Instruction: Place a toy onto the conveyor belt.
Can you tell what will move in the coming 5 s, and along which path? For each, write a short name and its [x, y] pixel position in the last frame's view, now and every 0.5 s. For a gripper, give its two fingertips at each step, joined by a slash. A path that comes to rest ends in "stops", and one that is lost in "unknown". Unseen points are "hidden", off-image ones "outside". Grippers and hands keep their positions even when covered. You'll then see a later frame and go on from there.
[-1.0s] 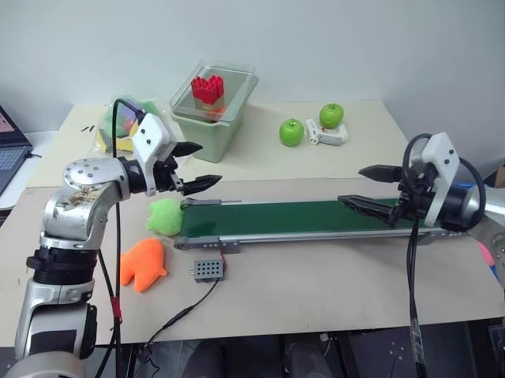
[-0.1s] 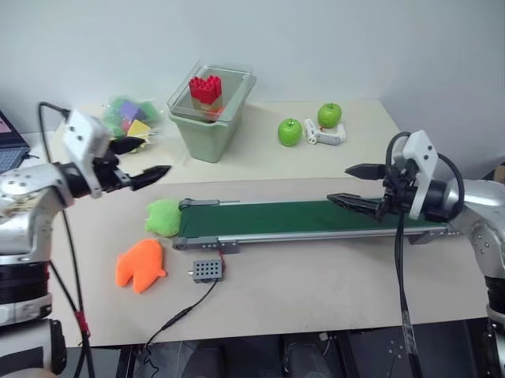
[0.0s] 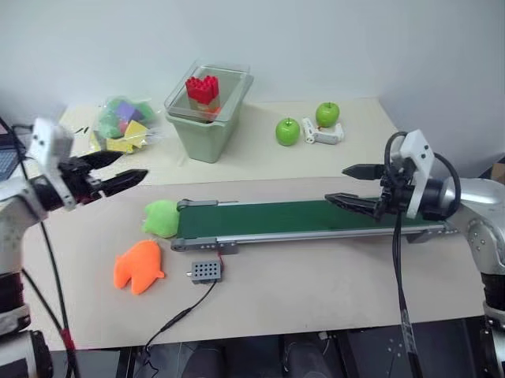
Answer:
orange plush toy: [140, 265] [140, 265] [140, 265] [146, 261] [160, 256] [162, 257] [147, 251] [147, 211] [196, 201] [208, 196] [203, 199]
left gripper: [123, 153]/[148, 171] [106, 232]/[110, 232] [96, 275]/[92, 287] [127, 259]/[124, 274] [143, 259]/[138, 271] [143, 263]/[141, 268] [125, 260]/[124, 265] [123, 219]/[121, 224] [176, 199]/[178, 203] [195, 196]/[194, 201] [192, 203]/[190, 209]
right gripper: [342, 172]/[324, 196] [310, 186]/[304, 217] [293, 198]/[290, 232] [308, 187]/[303, 220] [314, 179]/[305, 212] [315, 177]/[306, 211] [315, 178]/[306, 210] [315, 179]/[307, 210] [314, 180]/[305, 211] [317, 181]/[307, 212] [320, 183]/[309, 213]

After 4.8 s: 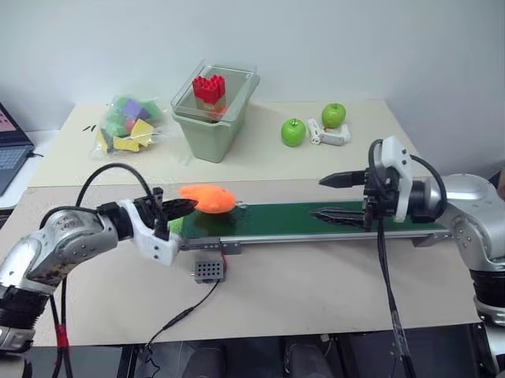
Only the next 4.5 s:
orange plush toy: [208, 198] [195, 200] [208, 210] [235, 214] [276, 215] [318, 213] [364, 211] [406, 209] [446, 205] hidden
left gripper: [197, 202]/[195, 207] [185, 206]/[182, 212] [196, 219]/[194, 225] [200, 211]/[199, 230] [180, 196]/[189, 227] [173, 187]/[191, 216] [187, 165]/[207, 192] [193, 147]/[215, 172] [195, 142]/[217, 166] [197, 142]/[219, 166]
right gripper: [319, 183]/[309, 213] [321, 183]/[311, 214] [327, 181]/[314, 211] [331, 181]/[316, 211] [351, 185]/[335, 214] [370, 183]/[354, 211] [366, 178]/[348, 206] [364, 177]/[345, 205] stops

